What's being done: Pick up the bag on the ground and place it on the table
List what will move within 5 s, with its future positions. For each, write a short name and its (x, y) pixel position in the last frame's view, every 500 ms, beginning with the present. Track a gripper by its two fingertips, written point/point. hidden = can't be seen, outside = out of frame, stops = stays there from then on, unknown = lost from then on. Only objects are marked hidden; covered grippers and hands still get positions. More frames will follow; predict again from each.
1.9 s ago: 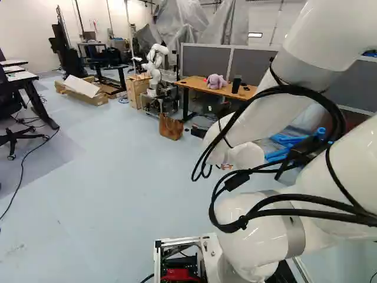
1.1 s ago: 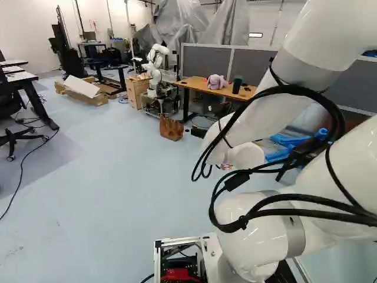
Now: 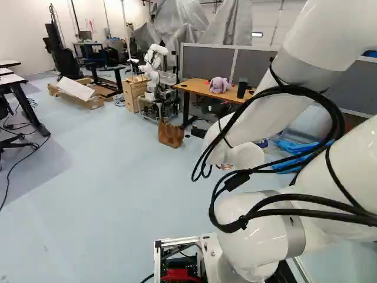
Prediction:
brown paper bag: (171, 135) (170, 139) (170, 143) (171, 149) (172, 155) (174, 162) (176, 169) (178, 178) (181, 184) (183, 191) (184, 195)

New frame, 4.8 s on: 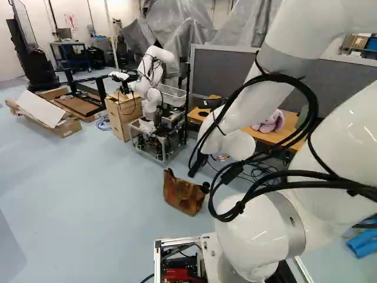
robot's right gripper: (192, 126)/(216, 126) (188, 128)/(211, 127) (185, 137)/(207, 136) (182, 146)/(203, 145) (180, 154)/(200, 153) (180, 159)/(200, 158) (180, 164)/(199, 160) (180, 171)/(197, 162) (182, 176)/(195, 164) (182, 180)/(194, 167) (181, 184)/(194, 171)

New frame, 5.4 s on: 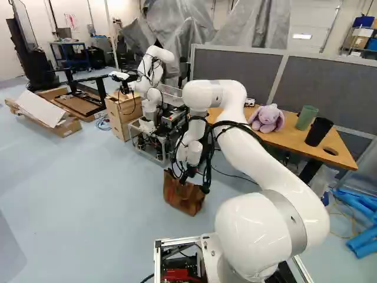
brown paper bag: (184, 195) (184, 195) (184, 195) (184, 195) (184, 195) (183, 195) (182, 195) (182, 191) (182, 188) (182, 184) (182, 180)
robot's right gripper: (181, 186)/(193, 174) (181, 190)/(193, 177) (181, 193)/(192, 180) (181, 196)/(192, 183) (181, 198)/(192, 185) (185, 194)/(187, 191) (186, 190)/(187, 190) (186, 187)/(187, 187) (187, 184)/(187, 184) (187, 181)/(188, 180) (187, 177)/(188, 177)

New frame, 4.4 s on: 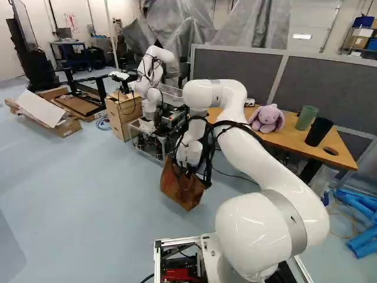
brown paper bag: (182, 185) (182, 181) (182, 177) (182, 175) (183, 172) (183, 170) (184, 166) (183, 159) (183, 152) (184, 146) (183, 141)
robot's right gripper: (187, 182)/(188, 181) (187, 178)/(188, 177) (188, 175)/(188, 174) (188, 171)/(189, 170) (189, 169)/(189, 169) (189, 167)/(190, 167) (190, 163)/(190, 162) (189, 157)/(190, 156) (190, 148)/(191, 148) (191, 143)/(191, 143) (189, 139)/(190, 139)

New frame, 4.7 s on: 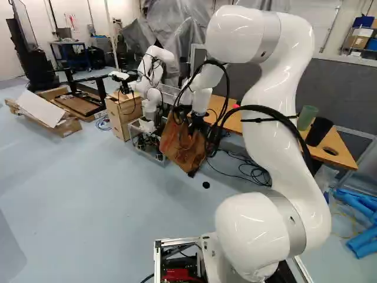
brown paper bag: (184, 144) (183, 140) (182, 136) (183, 131) (184, 125) (185, 120) (183, 116) (182, 114) (182, 110) (182, 106) (183, 103)
robot's right gripper: (190, 142)/(191, 141) (188, 139)/(189, 138) (188, 135)/(189, 134) (189, 129)/(190, 129) (191, 124)/(192, 123) (192, 118)/(193, 118) (191, 115)/(191, 114) (189, 112)/(190, 112) (189, 108)/(190, 108) (190, 103)/(191, 103) (191, 100)/(192, 100)

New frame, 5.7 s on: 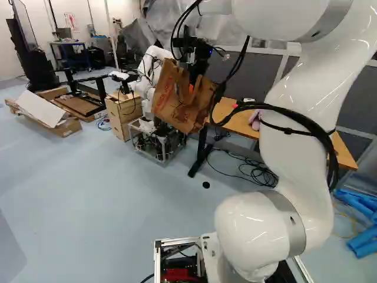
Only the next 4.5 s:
brown paper bag: (183, 98) (184, 98) (183, 99) (186, 98) (184, 98) (183, 98) (183, 101) (182, 103) (180, 106) (178, 108)
robot's right gripper: (191, 96)/(192, 96) (191, 96)/(192, 96) (191, 96)/(192, 96) (191, 96)/(192, 96) (191, 96)/(192, 96) (191, 96)/(192, 96) (190, 97)/(191, 97) (189, 100)/(189, 100) (188, 102)/(189, 102) (183, 102)/(194, 99)

